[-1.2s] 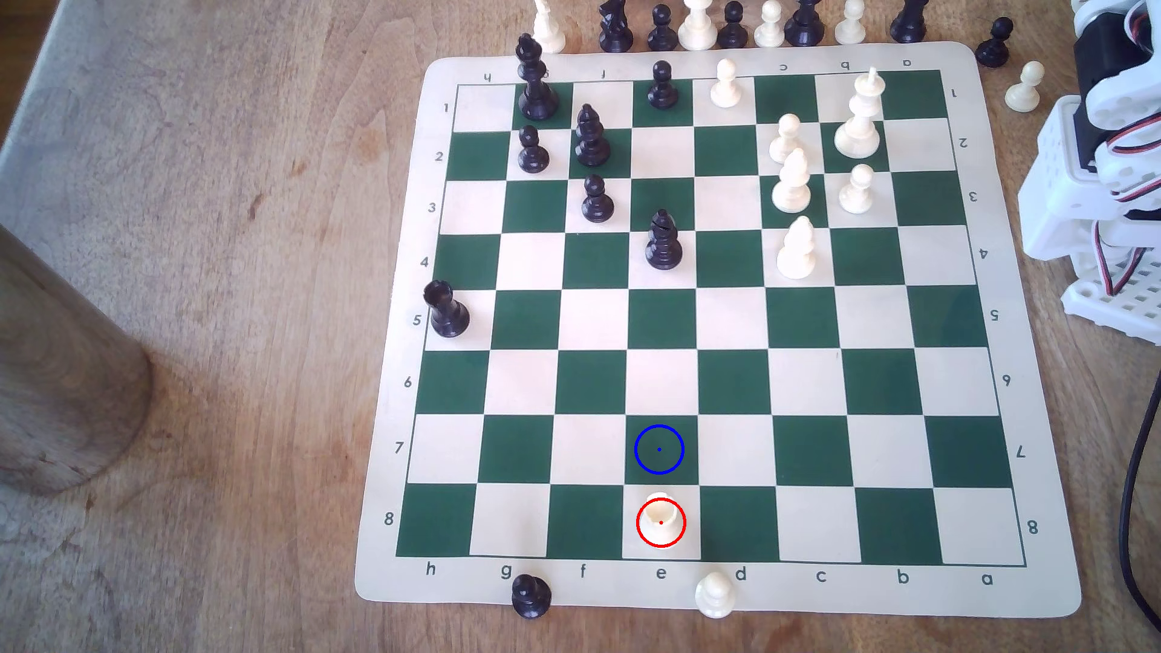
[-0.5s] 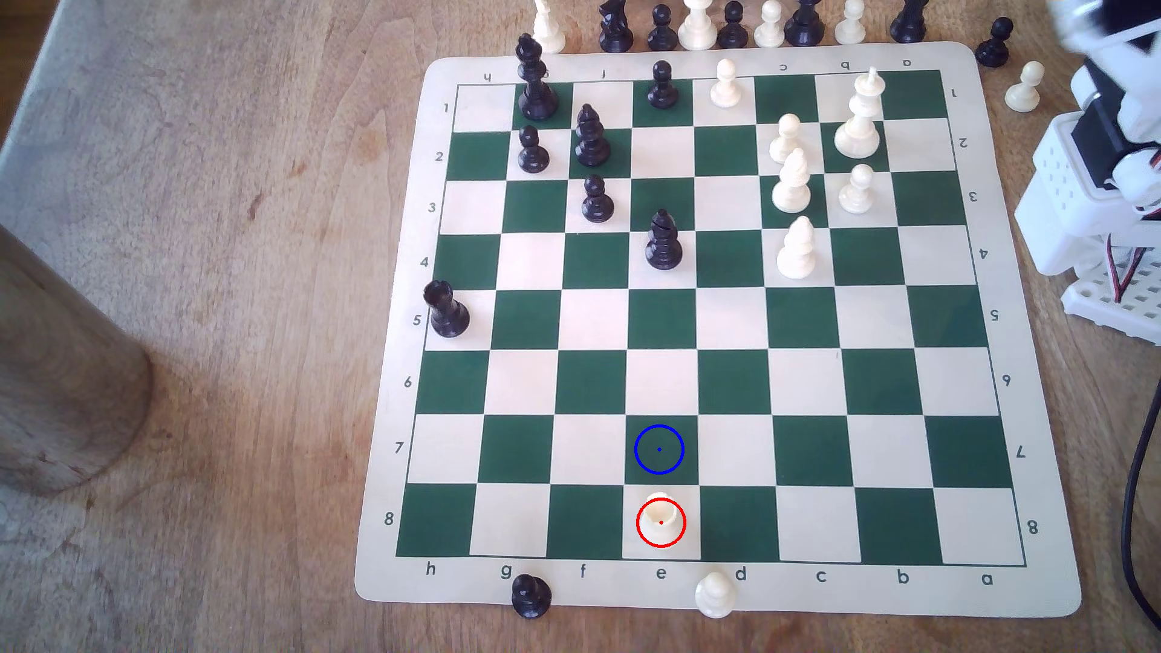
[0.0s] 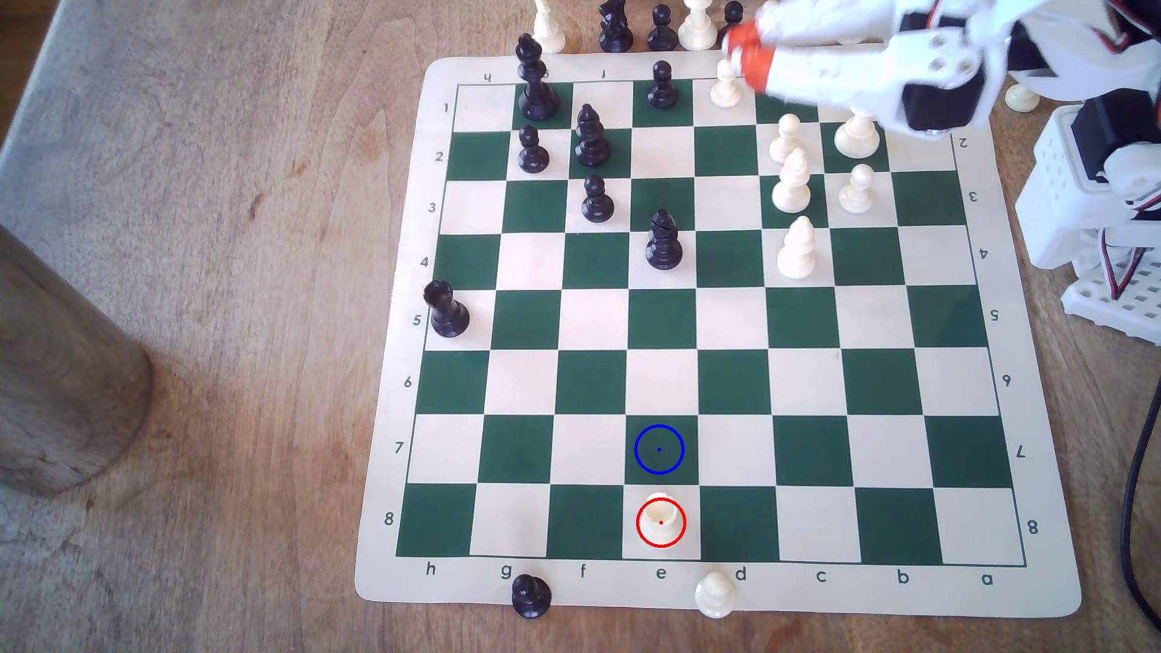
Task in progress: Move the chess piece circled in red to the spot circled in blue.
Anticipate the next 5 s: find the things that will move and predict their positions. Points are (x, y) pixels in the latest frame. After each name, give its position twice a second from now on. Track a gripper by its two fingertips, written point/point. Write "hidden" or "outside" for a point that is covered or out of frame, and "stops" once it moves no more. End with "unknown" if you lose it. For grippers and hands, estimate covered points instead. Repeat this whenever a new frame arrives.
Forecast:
white chess piece: (660, 517) (660, 517) (660, 517) (660, 517) (660, 517) (660, 517) (660, 517) (658, 516) (656, 514) (636, 487) (656, 446)
gripper: (732, 59)/(732, 59) (762, 290)/(768, 299) (750, 379)/(760, 396) (725, 450)/(736, 466) (702, 472)/(719, 502) (688, 476)/(731, 555) (648, 488)/(674, 542) (645, 500)/(663, 538) (643, 507)/(651, 523) (619, 483)/(626, 500) (650, 433)/(657, 449)

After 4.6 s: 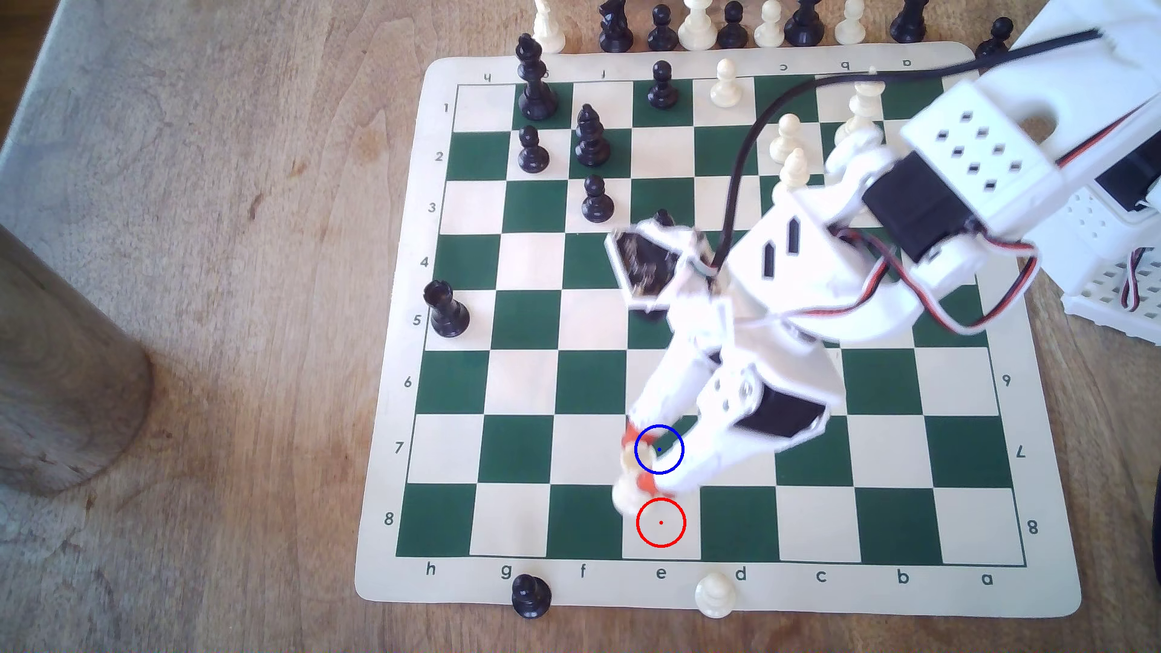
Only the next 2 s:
white chess piece: (631, 481) (662, 437) stops
gripper: (623, 465)/(630, 481) (647, 426)/(654, 442) (646, 415)/(652, 431) (643, 428)/(649, 443) (651, 422)/(666, 458)

